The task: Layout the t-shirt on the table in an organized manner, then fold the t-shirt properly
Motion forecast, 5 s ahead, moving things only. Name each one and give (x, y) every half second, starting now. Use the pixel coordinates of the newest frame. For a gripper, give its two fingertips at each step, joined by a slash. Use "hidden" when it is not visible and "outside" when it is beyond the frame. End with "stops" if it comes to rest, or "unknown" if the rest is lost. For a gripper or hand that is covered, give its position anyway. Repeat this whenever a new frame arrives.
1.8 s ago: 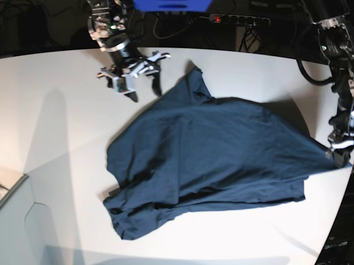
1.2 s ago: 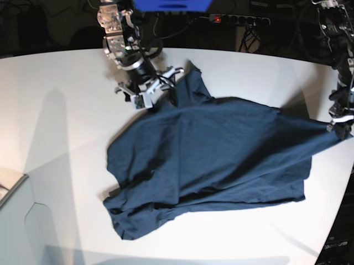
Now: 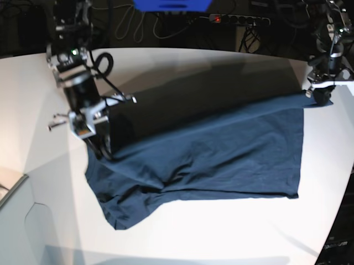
dark blue t-shirt: (202, 160) (210, 160) (215, 157) (215, 157) (213, 156) (204, 148) (199, 143) (199, 142) (201, 146) (204, 145) (206, 141)
robot's left gripper: (322, 101)/(322, 102) (326, 91)/(325, 92) (331, 90)/(331, 91) (332, 90)/(332, 91) (332, 90)/(332, 91) (337, 102)/(336, 103) outside outside outside outside outside
robot's right gripper: (110, 155)/(108, 155) (139, 180)/(134, 182) (140, 162)/(121, 171) (165, 123)/(148, 133) (162, 133)/(160, 133) (180, 106)/(178, 107) (192, 79)/(178, 92) (171, 60)/(152, 73) (154, 91)/(137, 101) (127, 114)/(108, 120) (155, 94)/(136, 101)

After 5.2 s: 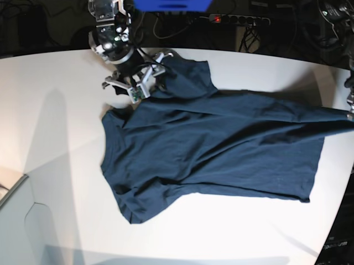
dark blue t-shirt: (206, 141) (206, 139) (206, 138) (205, 138) (207, 123) (202, 130) (195, 175) (186, 236) (179, 234) (176, 209) (181, 162)
robot's left gripper: outside outside outside outside (343, 73)/(343, 73) (352, 98)/(352, 99) (329, 210)/(329, 210) outside outside (306, 181)/(305, 182) (327, 118)/(327, 119)
robot's right gripper: (162, 89)/(143, 97) (170, 75)/(152, 83) (171, 74)/(164, 77) (129, 89)/(128, 90) (153, 49)/(152, 50) (126, 81)/(125, 81) (83, 198)/(82, 198) outside outside (80, 170)/(79, 170) (101, 94)/(100, 95)

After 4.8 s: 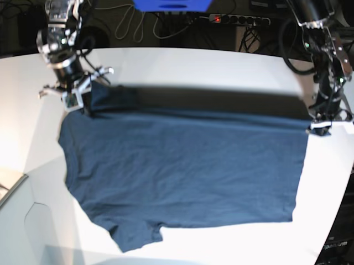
dark blue t-shirt: (178, 169) (186, 149) (191, 147) (191, 162) (191, 169) stops
robot's left gripper: (322, 131)/(321, 132) (334, 102)/(334, 103) (333, 89)/(333, 90) (349, 130)/(349, 130) (341, 140)/(341, 141) (330, 158)/(330, 158) (330, 155)/(330, 156) (327, 156)/(327, 157) (337, 149)/(325, 170) (333, 121)/(321, 142) (321, 133)/(313, 144)
robot's right gripper: (87, 114)/(86, 114) (111, 76)/(110, 76) (113, 70)/(112, 71) (112, 113)/(111, 114) (116, 140)/(115, 141) (113, 155)/(112, 155) (112, 152)/(112, 153) (114, 156)/(114, 156) (119, 152)/(103, 158) (94, 123)/(77, 127) (91, 110)/(75, 113)

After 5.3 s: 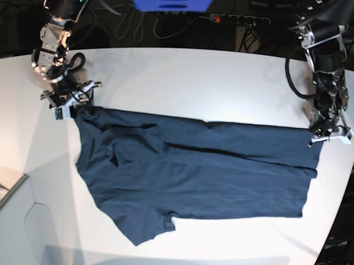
dark blue t-shirt: (189, 169) (189, 165) (187, 165) (188, 170) (188, 142) (188, 125) (188, 120) stops
robot's left gripper: (320, 132)/(318, 135) (323, 126)/(323, 126) (334, 146)/(333, 147) (337, 170)/(336, 170) (334, 106)/(334, 106) (331, 83)/(331, 83) (331, 80)/(331, 81) (341, 69)/(336, 81) (350, 81)/(343, 93) outside/(349, 130) (345, 143)/(329, 165)
robot's right gripper: (92, 113)/(77, 116) (79, 111)/(77, 112) (66, 132)/(64, 132) (63, 154)/(60, 154) (70, 91)/(68, 92) (74, 65)/(72, 66) (77, 61)/(75, 61) (60, 68)/(50, 69) (63, 77)/(53, 78) (93, 147)/(74, 151) (112, 181)/(96, 183)

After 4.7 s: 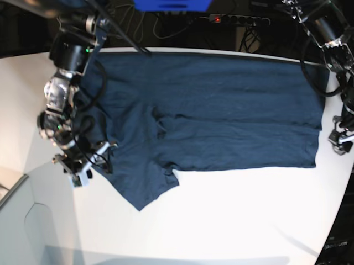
dark blue t-shirt: (188, 118) (188, 118) (188, 118) (188, 118) (188, 118) (188, 118) (189, 118) (189, 112) (182, 94) (180, 91) (180, 91)
robot's left gripper: (351, 131)/(340, 151) (347, 152)/(329, 173) (332, 147)/(315, 168) (330, 145)/(309, 161) (321, 148)/(308, 155) (317, 150)/(312, 153) (317, 161)/(316, 161) (326, 153)/(326, 154) (328, 125)/(327, 125) (319, 107)/(313, 112) (347, 120)/(337, 132)
robot's right gripper: (108, 171)/(91, 175) (97, 175)/(82, 174) (106, 167)/(91, 168) (98, 166)/(96, 167) (98, 166)/(96, 166) (98, 166)/(97, 166) (96, 164)/(95, 164) (81, 160)/(79, 160) (76, 121)/(74, 121) (80, 107)/(79, 107) (84, 111)/(73, 113)

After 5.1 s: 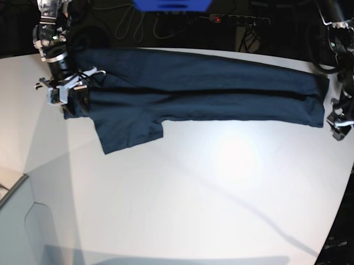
dark blue t-shirt: (180, 91) (180, 91) (180, 91) (180, 91) (181, 93) (181, 93) (182, 93) (182, 94) (186, 99) (189, 108) (191, 111)
robot's left gripper: (347, 125)/(337, 138) (331, 127)/(318, 137) (321, 131)/(318, 133) (322, 135)/(321, 136) (332, 137)/(332, 138) (332, 137)/(331, 138) (332, 137)/(331, 138) (332, 137)/(331, 138) (333, 146)/(333, 146) (334, 165)/(334, 165) (333, 172)/(332, 172)
robot's right gripper: (87, 111)/(75, 113) (87, 111)/(75, 112) (86, 114)/(75, 116) (84, 130)/(72, 131) (104, 157)/(86, 161) (109, 144)/(92, 148) (117, 142)/(103, 147) (110, 146)/(109, 147) (107, 167)/(105, 168) (102, 176)/(101, 176) (87, 168)/(86, 168)

